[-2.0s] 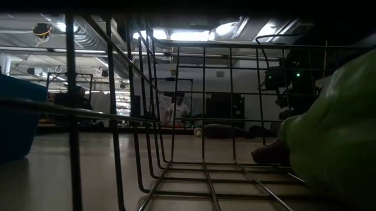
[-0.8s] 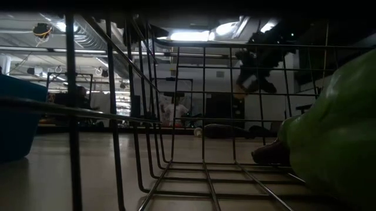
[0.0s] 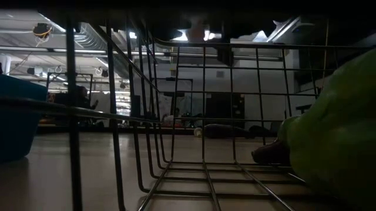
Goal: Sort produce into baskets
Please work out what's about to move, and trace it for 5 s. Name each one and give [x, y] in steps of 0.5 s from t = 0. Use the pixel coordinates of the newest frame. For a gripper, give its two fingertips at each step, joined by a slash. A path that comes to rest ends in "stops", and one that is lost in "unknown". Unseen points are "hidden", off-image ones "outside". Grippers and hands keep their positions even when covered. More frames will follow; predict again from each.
tan round produce: [197, 32] [200, 18] [201, 19] [201, 19] [201, 20] hidden hidden hidden hidden hidden hidden
robot's left gripper: [182, 34]/[190, 25] [183, 27]/[191, 17] [182, 26]/[190, 17] [182, 27]/[188, 21] [182, 26]/[188, 21] [183, 27]/[188, 21] [182, 21]/[187, 12] [144, 19]/outside outside outside outside
robot's right gripper: [194, 24]/[195, 39] [183, 12]/[185, 27] [181, 14]/[184, 28] [181, 14]/[184, 29] [180, 12]/[185, 34] [183, 2]/[186, 26] [202, 7]/[205, 27] [217, 23]/[222, 40] [220, 27]/[224, 44] [222, 30]/[227, 47] [222, 30]/[227, 47]

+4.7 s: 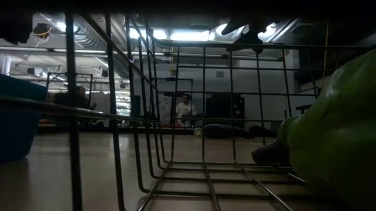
white garlic bulb: hidden hidden hidden hidden hidden hidden hidden [233, 131] [270, 141] [276, 141] [282, 141]
robot's left gripper: outside outside outside outside outside outside outside [191, 3]/outside [196, 6]/outside [209, 42]/[216, 1] [210, 49]/[217, 13]
robot's right gripper: [222, 30]/[227, 47] [222, 30]/[227, 47] [222, 30]/[227, 47] [222, 30]/[227, 47] [222, 30]/[227, 47] [222, 30]/[227, 47] [222, 30]/[227, 47] [230, 32]/[233, 48] [285, 62]/[285, 69] [332, 93]/[329, 98] [368, 116]/[366, 117]

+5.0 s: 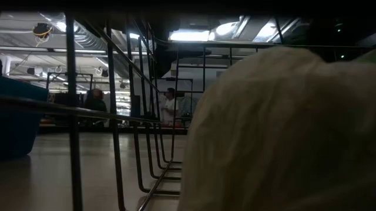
dark red produce: hidden hidden hidden hidden hidden hidden [230, 59] [216, 46] [215, 42] stops
robot's left gripper: [210, 49]/[217, 13] [210, 49]/[217, 13] [210, 49]/[217, 13] [210, 49]/[217, 13] [211, 49]/[216, 13] [211, 52]/[218, 26] [205, 53]/[213, 45] [205, 42]/[214, 39] [204, 43]/[213, 42] [207, 36]/[216, 37] [207, 42]/[214, 42]
robot's right gripper: [368, 116]/[366, 117] outside outside outside outside [309, 108]/[309, 110] [228, 53]/[229, 62] [208, 35]/[208, 45] [206, 32]/[206, 42] stops

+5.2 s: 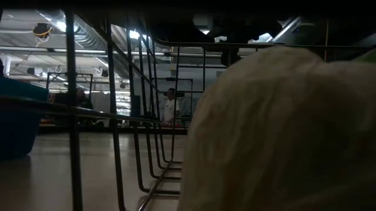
dark red produce: [215, 42] [215, 42] [201, 39] hidden hidden hidden hidden hidden hidden hidden hidden
robot's left gripper: [208, 42]/[213, 42] [208, 42]/[212, 42] [204, 43]/[208, 41] [133, 25]/[131, 8] outside outside outside outside outside outside outside
robot's right gripper: [206, 33]/[206, 43] [206, 33]/[206, 46] [205, 32]/[206, 52] [206, 37]/[206, 55] [210, 54]/[211, 69] [217, 71]/[220, 80] [226, 79]/[229, 87] [228, 82]/[230, 88] [247, 77]/[244, 77] [236, 97]/[234, 99] [240, 107]/[239, 105]

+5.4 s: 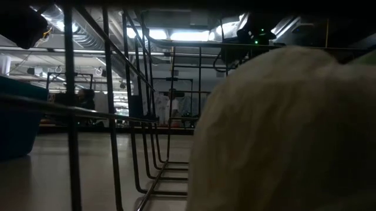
wire basket: [233, 117] [228, 117] [223, 119] [218, 121] [217, 122] [217, 122] [217, 122] [223, 126] [230, 128] stops
green bell pepper: [335, 132] [331, 132] [325, 132] [318, 133] [317, 134] [317, 134] [317, 134] [335, 130] [328, 130] stops
white garlic bulb: [288, 141] [292, 142] [285, 144] [278, 146] [275, 147] [275, 148] [275, 148] [250, 151] [226, 155] stops
robot's left gripper: outside outside outside outside [7, 69]/[17, 39] [162, 70]/[171, 53] [187, 100]/[197, 93] [196, 119]/[207, 113] [190, 124]/[201, 119] [189, 130]/[200, 125] [190, 130]/[201, 125]
robot's right gripper: [262, 109]/[259, 107] [242, 114]/[242, 112] [233, 113]/[232, 112] [236, 122]/[234, 118] [235, 120]/[233, 117] [235, 120]/[233, 117] [235, 120]/[233, 117] [240, 119]/[237, 115] [245, 119]/[242, 115] [244, 119]/[240, 115] [236, 99]/[231, 96]

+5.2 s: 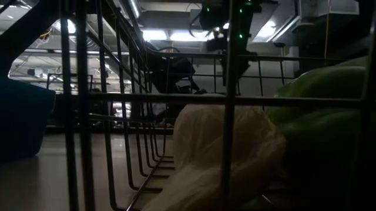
wire basket: [231, 129] [231, 129] [235, 128] [246, 126] [243, 126] [233, 127] [222, 128] [220, 129] [239, 127] [283, 123] [288, 123]
green bell pepper: [325, 130] [325, 130] [329, 130] [344, 132] [345, 132] [334, 131] [324, 130] [322, 129] [330, 130] hidden hidden
white garlic bulb: [223, 157] [223, 157] [229, 156] [255, 153] [257, 153] [234, 154] [212, 155] [206, 155] [241, 152] [329, 147] [340, 147]
robot's left gripper: [189, 131]/[200, 126] [191, 130]/[201, 126] [193, 125]/[203, 121] [196, 116]/[205, 110] [194, 98]/[201, 90] [194, 80]/[201, 70] [196, 79]/[203, 69] stops
robot's right gripper: [231, 87]/[227, 85] [223, 74]/[218, 73] [224, 75]/[219, 73] [225, 71]/[221, 69] [229, 78]/[227, 78] [233, 95]/[240, 97] [235, 107]/[245, 111] [214, 97]/[224, 101] [223, 110]/[234, 114] [235, 115]/[247, 117] [237, 117]/[248, 118]

